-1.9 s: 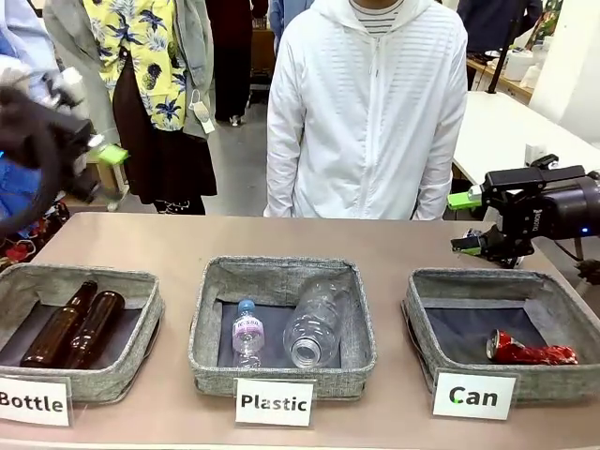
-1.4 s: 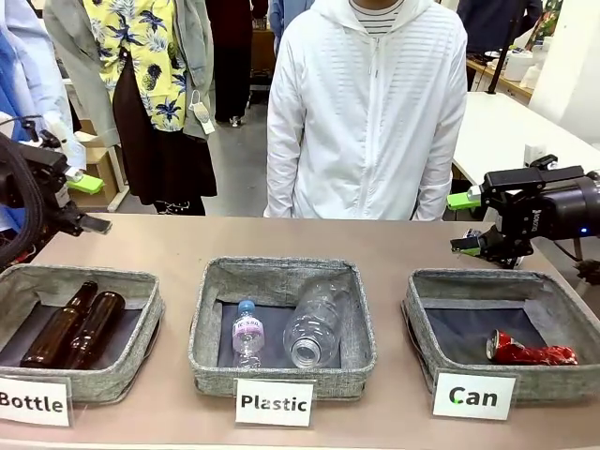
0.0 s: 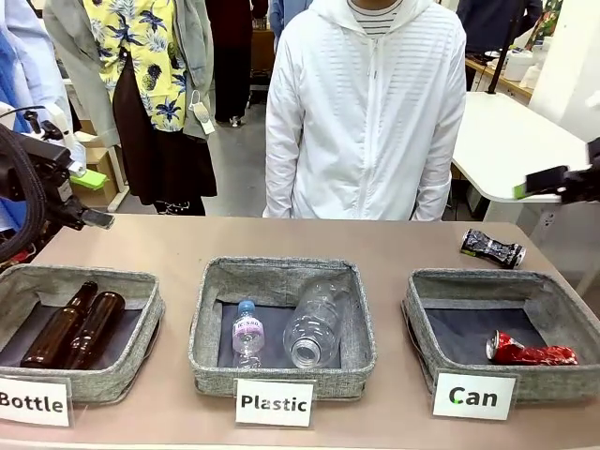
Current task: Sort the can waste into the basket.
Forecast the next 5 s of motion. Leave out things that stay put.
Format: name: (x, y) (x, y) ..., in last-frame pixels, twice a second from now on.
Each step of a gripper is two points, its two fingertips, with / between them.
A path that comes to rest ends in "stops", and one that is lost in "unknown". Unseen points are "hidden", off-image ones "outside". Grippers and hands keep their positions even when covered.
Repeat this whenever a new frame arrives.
robot's right gripper: (566, 196)/(522, 188) (548, 208)/(506, 202) (554, 237)/(510, 237) (510, 231)/(471, 228) (510, 236)/(472, 233) (496, 257)/(460, 255) (489, 262)/(457, 261) (493, 263)/(460, 262) (515, 239)/(478, 239) (510, 233)/(479, 239) (506, 231)/(484, 245)

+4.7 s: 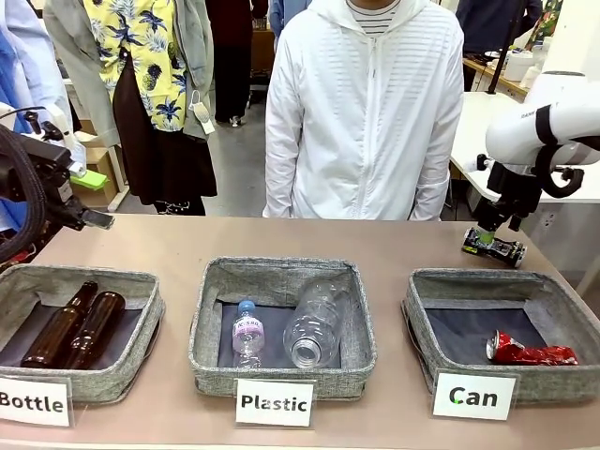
crushed black can: (494, 247) (494, 247) (494, 247) (494, 247) (494, 247) (495, 245) (495, 244) (517, 215) (540, 255) (537, 264) (528, 278)
robot's right gripper: (509, 231)/(483, 242) (506, 230)/(484, 244) (506, 235)/(487, 250) (499, 243)/(482, 258) (491, 259)/(483, 264) (489, 257)/(480, 263) (485, 260)/(483, 261) (506, 237)/(506, 237) (520, 283)/(520, 283) (517, 278)/(516, 298) (517, 282)/(517, 298)

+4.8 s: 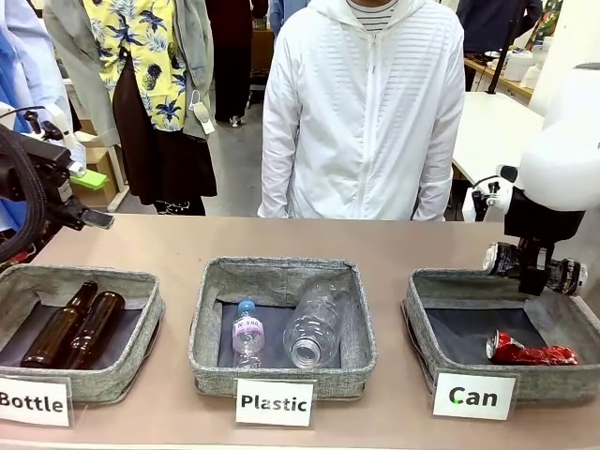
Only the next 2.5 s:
crushed black can: (535, 269) (517, 291) (499, 313) (492, 322) stops
robot's right gripper: (518, 278)/(518, 299) (516, 276)/(517, 300) (497, 264)/(500, 282) (489, 233)/(498, 210) (419, 208)/(414, 167) (443, 213)/(441, 173)

